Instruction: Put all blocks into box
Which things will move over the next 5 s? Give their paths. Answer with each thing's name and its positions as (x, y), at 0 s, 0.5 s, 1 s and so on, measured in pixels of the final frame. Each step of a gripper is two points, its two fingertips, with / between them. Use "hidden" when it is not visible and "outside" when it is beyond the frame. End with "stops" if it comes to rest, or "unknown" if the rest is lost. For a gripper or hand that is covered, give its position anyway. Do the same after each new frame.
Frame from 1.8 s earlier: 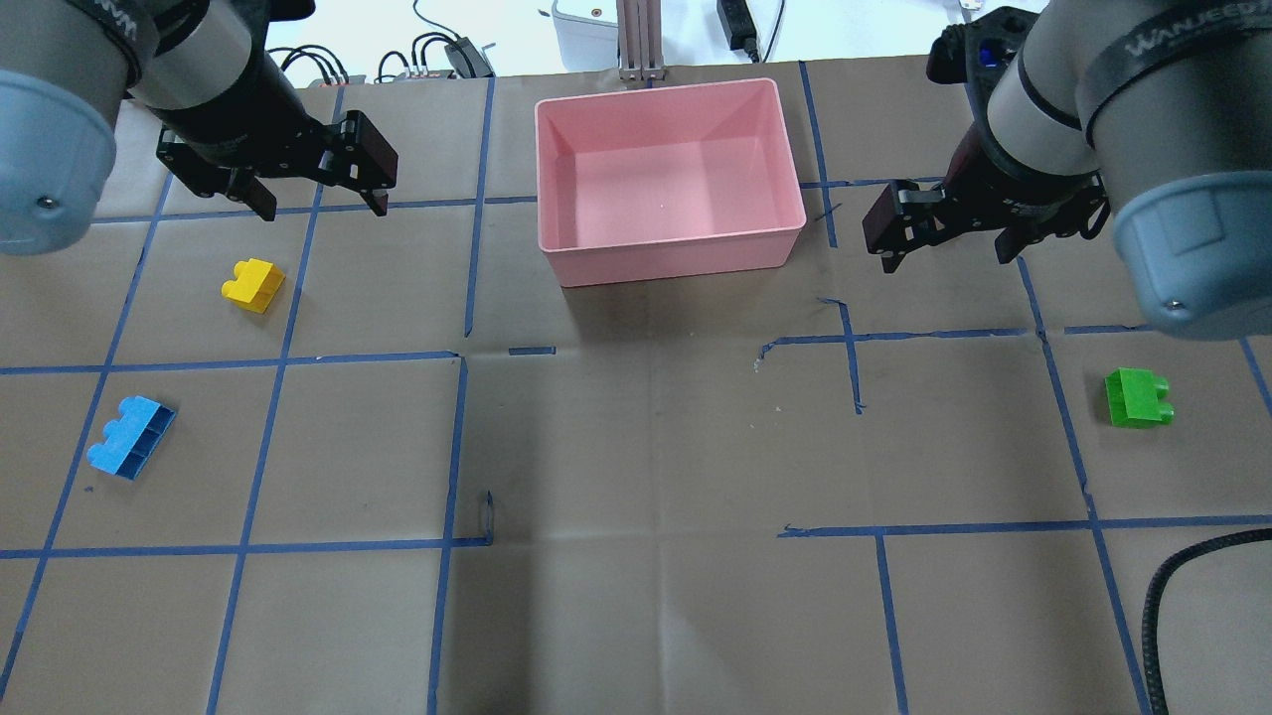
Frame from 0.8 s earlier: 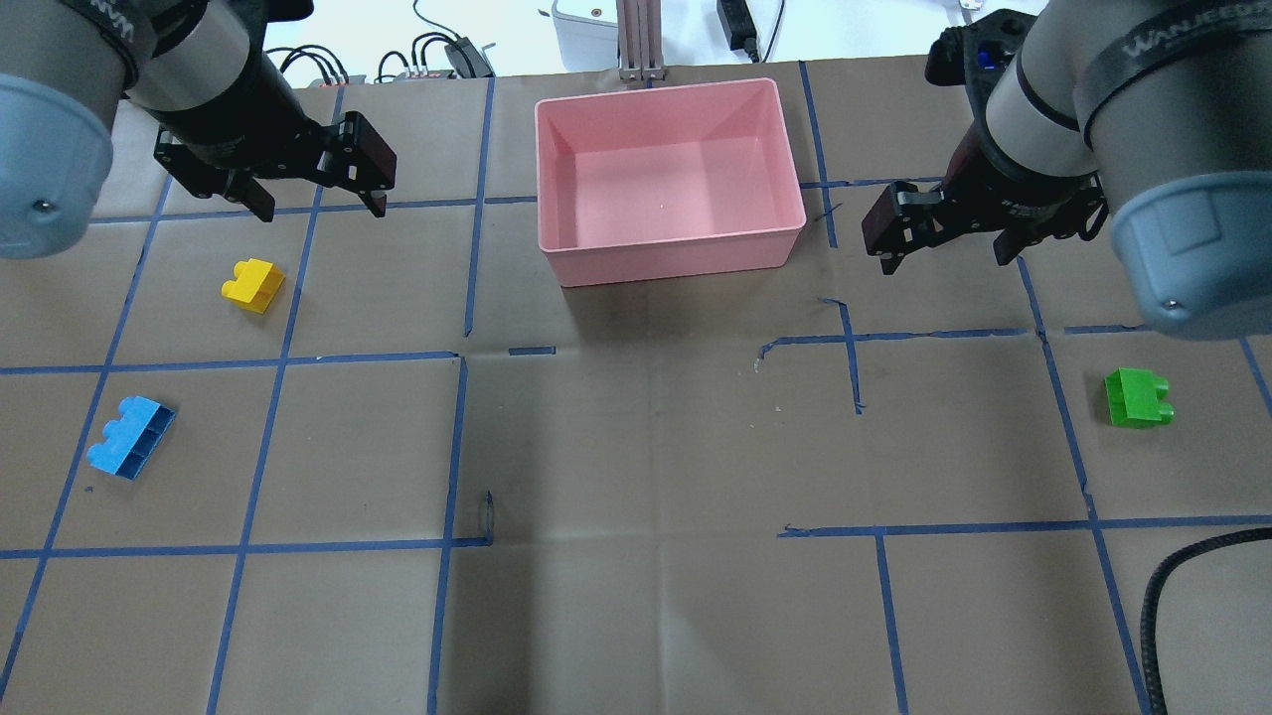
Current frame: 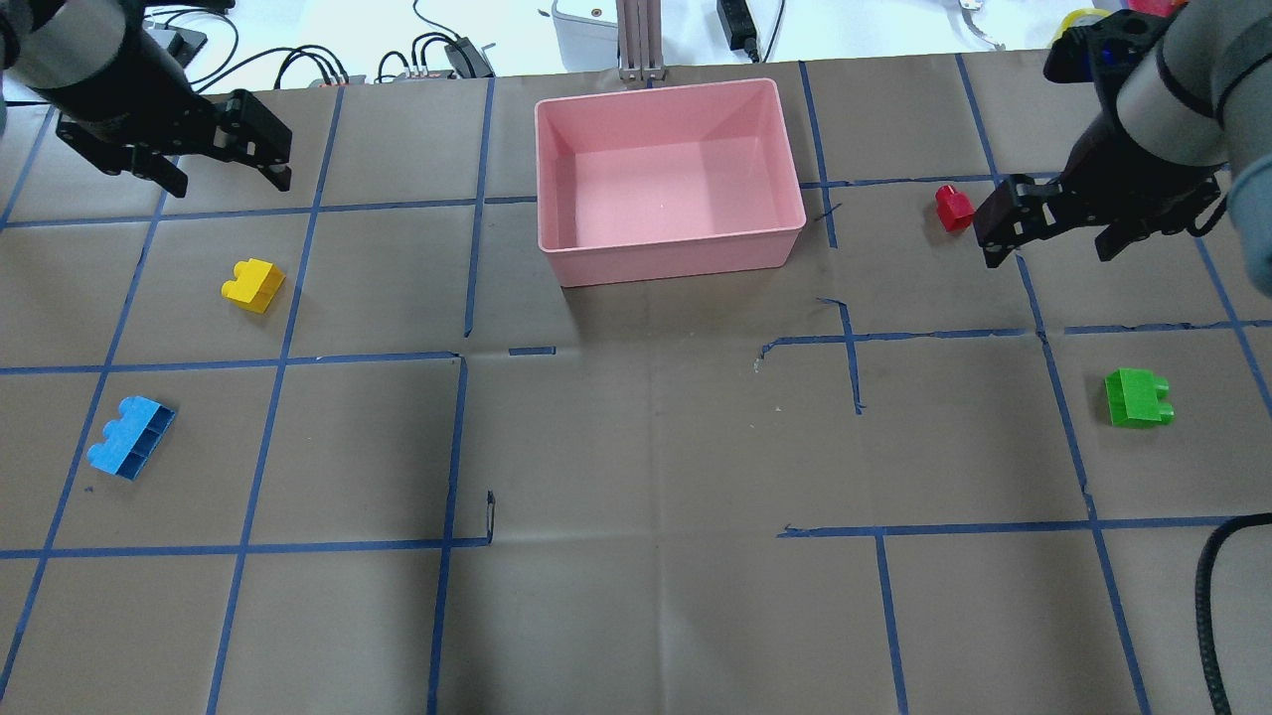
blue block: (131, 437) (131, 437) (131, 437) (131, 437) (131, 437) (131, 437) (131, 437) (118, 434) (98, 429) (64, 354) (130, 253)
green block: (1139, 397) (1139, 397) (1139, 397) (1139, 397) (1139, 397) (1139, 397) (1139, 397) (1149, 389) (1165, 377) (1149, 302) (1008, 237)
robot's left gripper: (187, 190)/(282, 183) (31, 222)/(114, 228) outside/(7, 317) (1, 332)/(54, 363) (76, 367)/(128, 395) (112, 396)/(162, 421) (125, 410)/(174, 434) (136, 416)/(170, 433) (116, 419)/(151, 434) (65, 342)/(106, 355) (108, 229)/(157, 227)
robot's right gripper: (989, 260)/(1091, 255) (1084, 264)/(1180, 253) (1105, 300)/(1191, 292) (1113, 348)/(1197, 349) (1107, 375)/(1187, 382) (1100, 387)/(1179, 395) (1104, 395)/(1181, 404) (1108, 401)/(1176, 409) (1127, 393)/(1179, 399) (1135, 320)/(1193, 322) (987, 223)/(1044, 221)

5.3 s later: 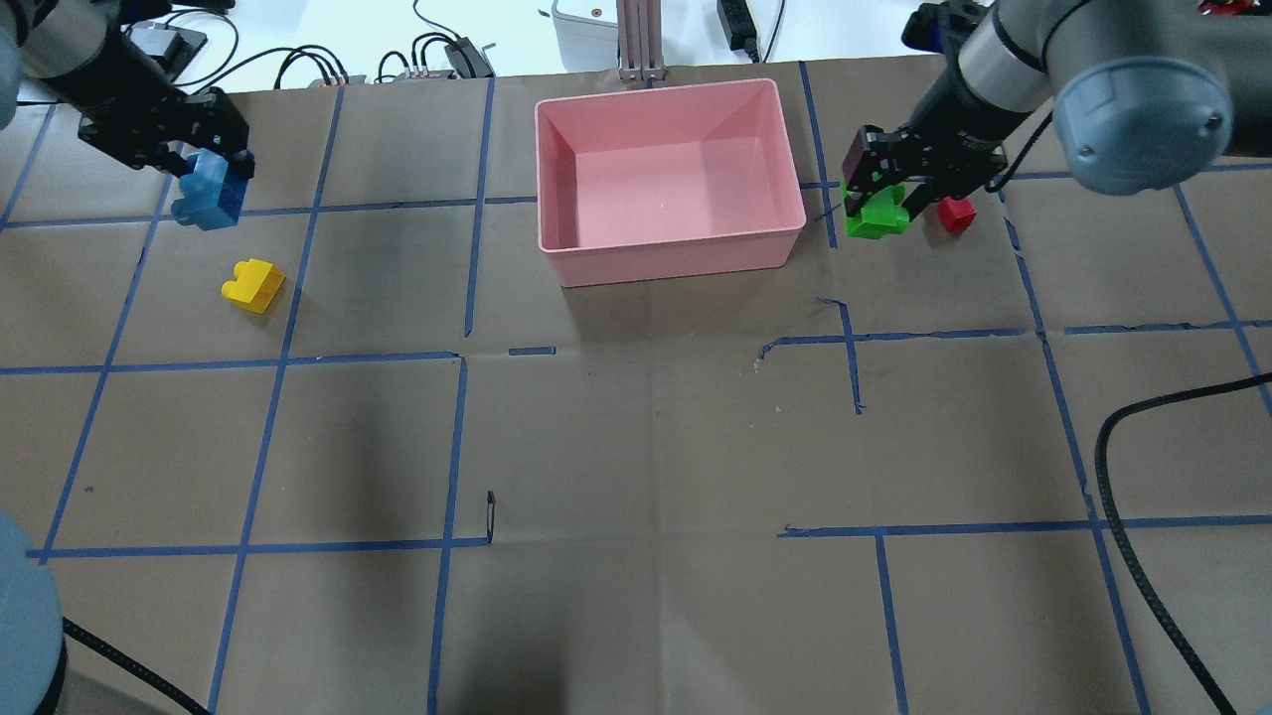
blue block: (211, 189) (332, 139) (421, 103) (443, 97) (520, 115) (600, 149) (606, 179) (610, 199) stops
green block: (877, 209) (782, 169) (710, 157) (682, 201) stops
red block: (954, 207) (954, 207) (954, 207) (954, 207) (954, 207) (954, 207) (954, 207) (954, 207) (954, 207) (960, 205) (981, 191)
robot's left gripper: (203, 181)/(253, 171) (350, 123)/(397, 107) (405, 103)/(449, 88) (426, 98)/(470, 85) (507, 111)/(551, 98) (574, 143)/(616, 131) (577, 145)/(631, 130) (456, 71)/(530, 48) (287, 75)/(365, 59) (142, 137)/(214, 142) (128, 205)/(187, 218)
robot's right gripper: (853, 208)/(903, 213) (743, 163)/(788, 167) (690, 136)/(735, 139) (696, 116)/(760, 120) (851, 108)/(918, 103) (936, 160)/(1007, 144) (931, 194)/(996, 181) (932, 211)/(995, 200) (929, 222)/(989, 212) (947, 218)/(970, 214) (958, 205)/(982, 201)

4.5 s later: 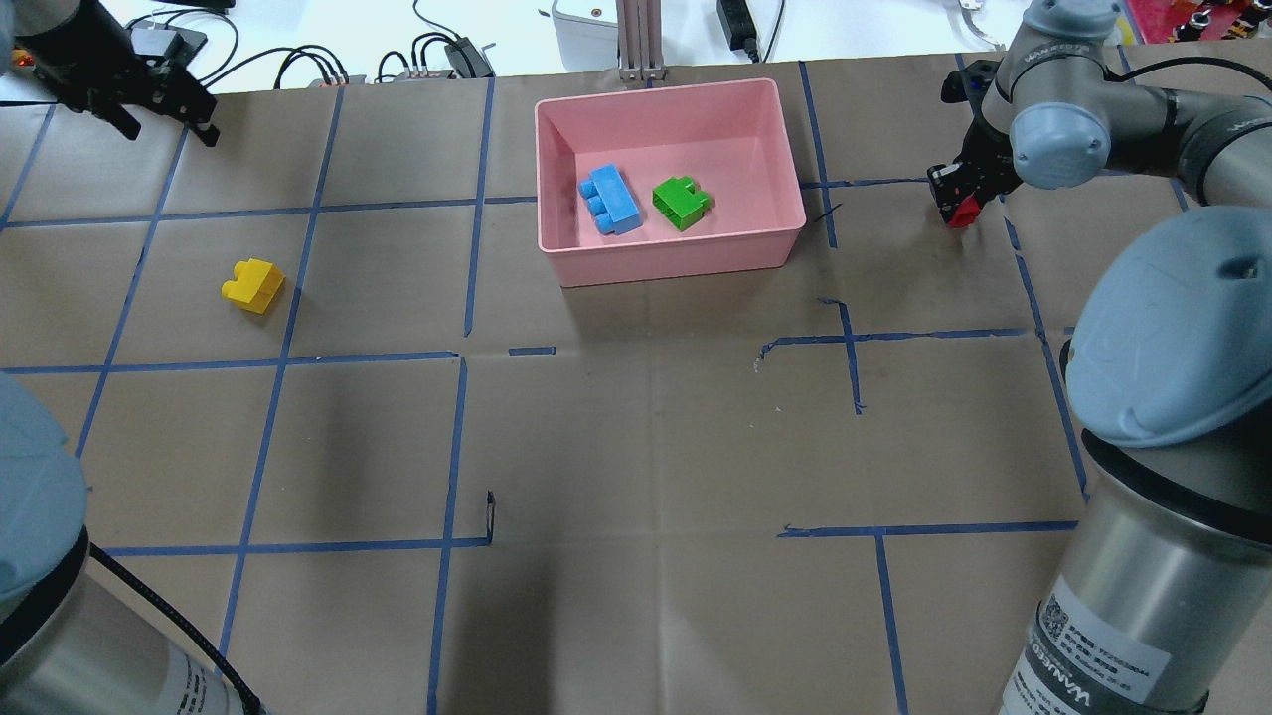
red block: (960, 205) (981, 191) (980, 173) (848, 158) (736, 143) (673, 153) (643, 199) (642, 210) stops
yellow block: (252, 286) (252, 286) (252, 286) (252, 286) (252, 286) (249, 281) (221, 242) (204, 166) (281, 102) (417, 92) (584, 107)
robot's left gripper: (142, 137)/(214, 142) (128, 205)/(187, 218) (192, 246)/(244, 260) (217, 265)/(266, 282) (231, 278)/(277, 294) (241, 284)/(274, 295) (213, 246)/(248, 258) (154, 168)/(195, 170) (230, 106)/(277, 96) (429, 78)/(475, 61) (562, 120)/(605, 105)
robot's right gripper: (947, 218)/(970, 214) (958, 205)/(982, 201) (980, 186)/(1007, 182) (830, 168)/(857, 170) (700, 137)/(725, 143) (665, 137)/(695, 144) (651, 129)/(715, 141) (697, 122)/(766, 127) (769, 103)/(848, 96) (830, 183)/(927, 170) (871, 287)/(975, 267)

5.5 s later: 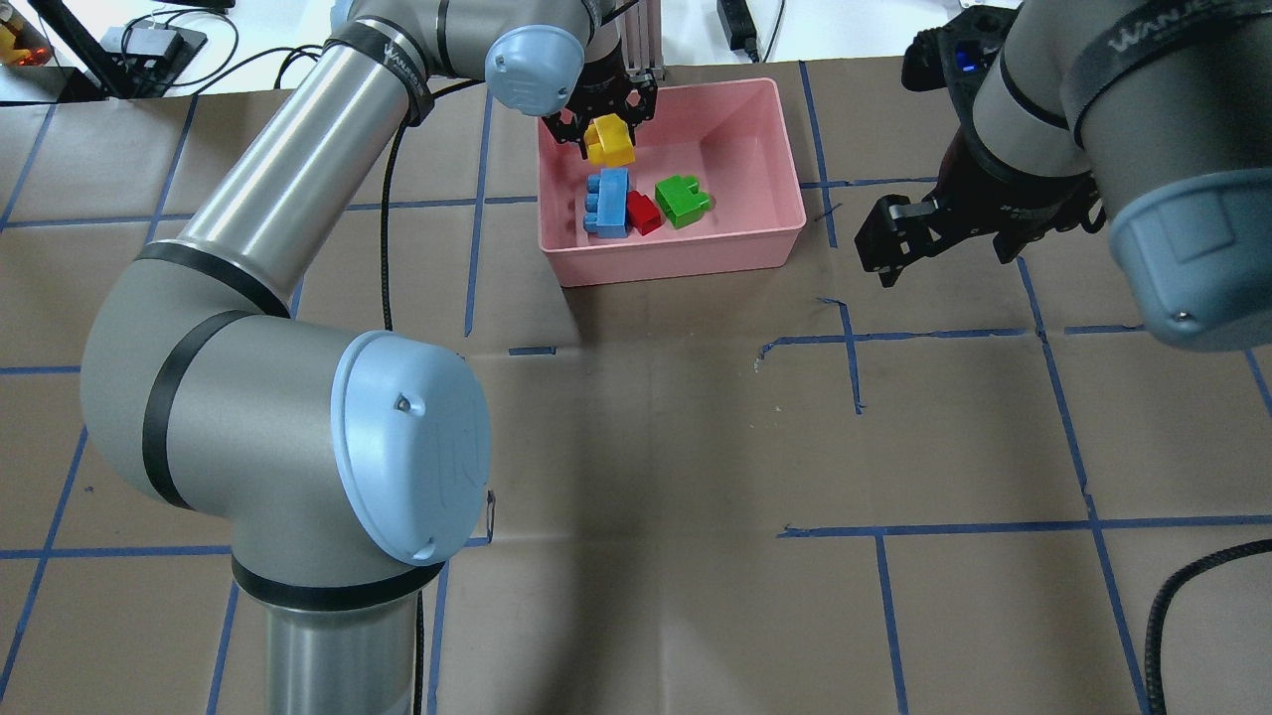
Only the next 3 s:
yellow block: (608, 139) (613, 150) (617, 160) (622, 171) stops
robot's left gripper: (585, 150)/(626, 139) (557, 130)/(623, 111) (409, 67)/(489, 50) (279, 101)/(373, 89) (276, 204)/(372, 194) (286, 218)/(380, 212) (280, 194)/(375, 190)

